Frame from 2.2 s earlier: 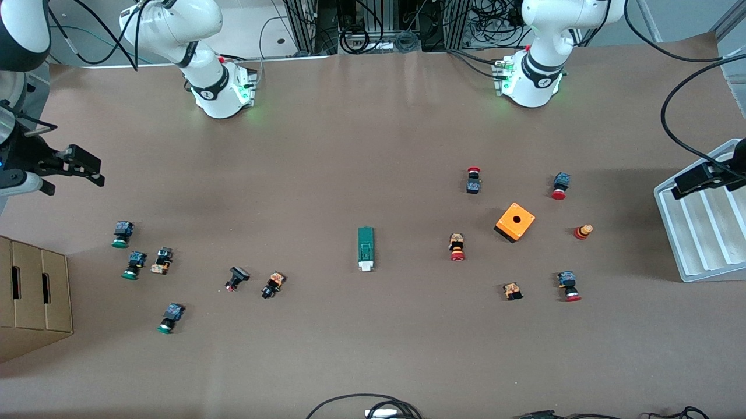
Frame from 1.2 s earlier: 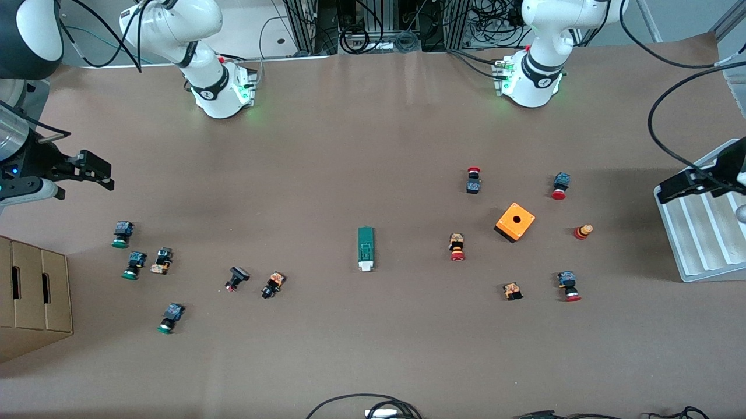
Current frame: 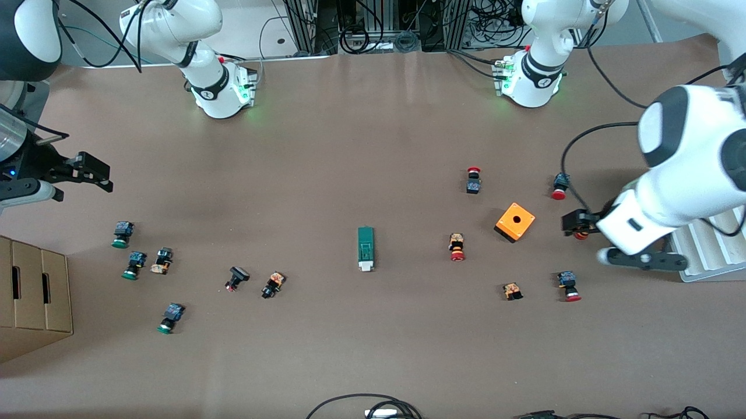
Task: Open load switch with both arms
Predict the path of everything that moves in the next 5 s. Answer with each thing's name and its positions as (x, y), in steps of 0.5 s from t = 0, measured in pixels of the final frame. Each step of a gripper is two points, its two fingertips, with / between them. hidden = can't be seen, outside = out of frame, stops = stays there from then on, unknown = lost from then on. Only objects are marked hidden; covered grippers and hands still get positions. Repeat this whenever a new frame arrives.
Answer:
robot's left gripper: (566, 233)/(609, 237) (496, 238)/(537, 240) (436, 222)/(478, 221) (382, 209)/(422, 204) (359, 201)/(398, 195) (346, 206)/(382, 200) (348, 214)/(381, 210) (346, 214)/(378, 209) (353, 223)/(384, 220) (349, 225)/(379, 222) (350, 229)/(380, 226)

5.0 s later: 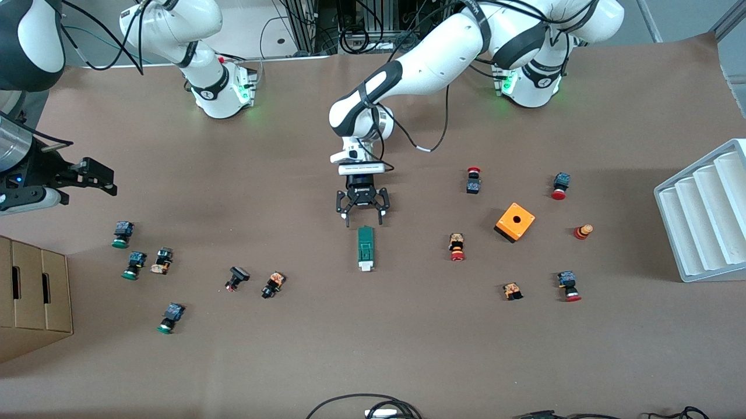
robot's right gripper: (71, 201)/(115, 192) (73, 201)/(116, 193) (76, 203)/(119, 195) (82, 206)/(124, 198) (98, 212)/(140, 203) (126, 216)/(166, 211) (175, 229)/(212, 231) (234, 246)/(267, 258) (283, 250)/(311, 267) (332, 250)/(352, 276) (354, 247)/(368, 276)

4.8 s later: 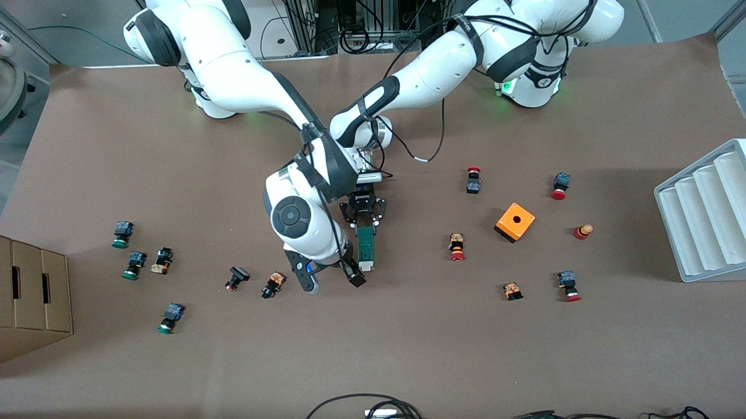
robot's right gripper: (346, 250)/(362, 277) (355, 245)/(368, 274) (355, 245)/(363, 276) (361, 251)/(366, 282) (365, 258)/(369, 278) (366, 259)/(369, 276) (365, 254)/(370, 285) (365, 255)/(370, 287) (363, 259)/(368, 291) (367, 255)/(370, 287) (367, 256)/(368, 282)

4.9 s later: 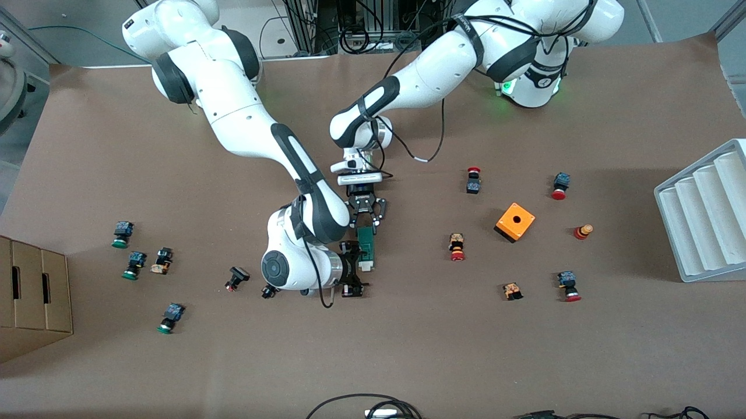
robot's right gripper: (366, 255)/(367, 284) (368, 257)/(369, 277) (371, 256)/(371, 273) (372, 261)/(372, 271) (372, 262)/(372, 271) (372, 261)/(372, 270) (371, 259)/(372, 268) (373, 250)/(374, 259) (373, 248)/(373, 257) stops

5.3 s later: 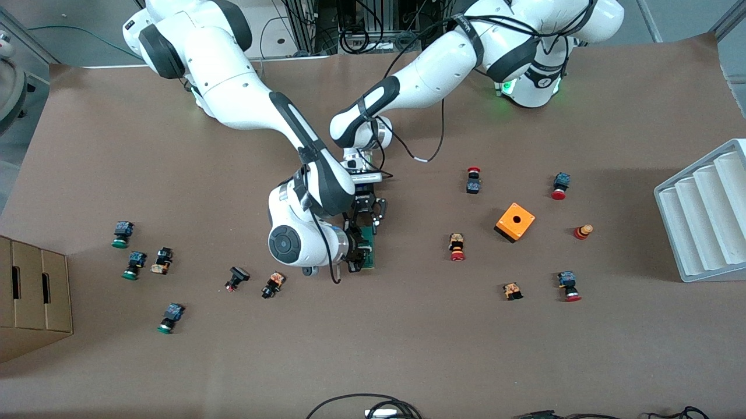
robot's left gripper: (358, 238)/(375, 236) (358, 238)/(375, 236) (358, 238)/(375, 236) (358, 238)/(375, 236) (358, 238)/(375, 236) (358, 238)/(375, 236) (358, 238)/(375, 236) (357, 237)/(376, 235) (351, 235)/(380, 232) (349, 234)/(378, 230) (340, 230)/(371, 226)
robot's right gripper: (367, 243)/(368, 250) (365, 239)/(366, 246) (366, 234)/(367, 241) (366, 232)/(367, 239) (366, 231)/(368, 238) (366, 231)/(368, 237) (366, 231)/(368, 238) (352, 232)/(357, 252) (296, 225)/(318, 251) (178, 226)/(210, 239) (72, 210)/(111, 205)

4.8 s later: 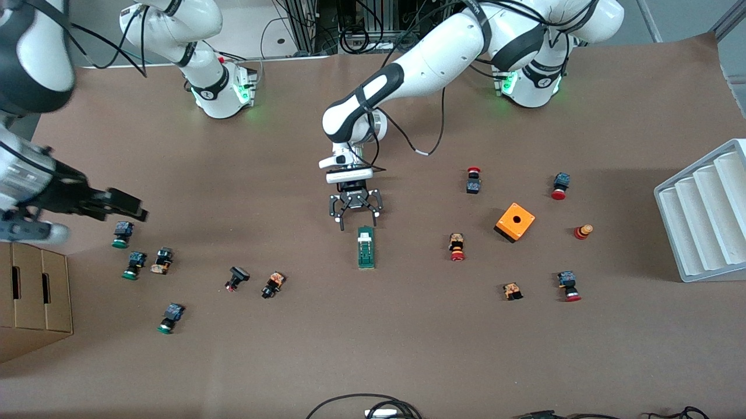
robot's left gripper: (344, 232)/(374, 228) (337, 226)/(368, 221) (340, 225)/(372, 221) (343, 220)/(377, 218) (352, 211)/(387, 214) (363, 205)/(401, 212) (393, 201)/(437, 211) (428, 213)/(476, 222) (502, 219)/(554, 225) (555, 192)/(608, 191) (592, 200)/(643, 197)
robot's right gripper: (109, 217)/(146, 218) (62, 208)/(104, 203) (53, 209)/(97, 205) (44, 212)/(90, 208) (49, 217)/(94, 213) stops

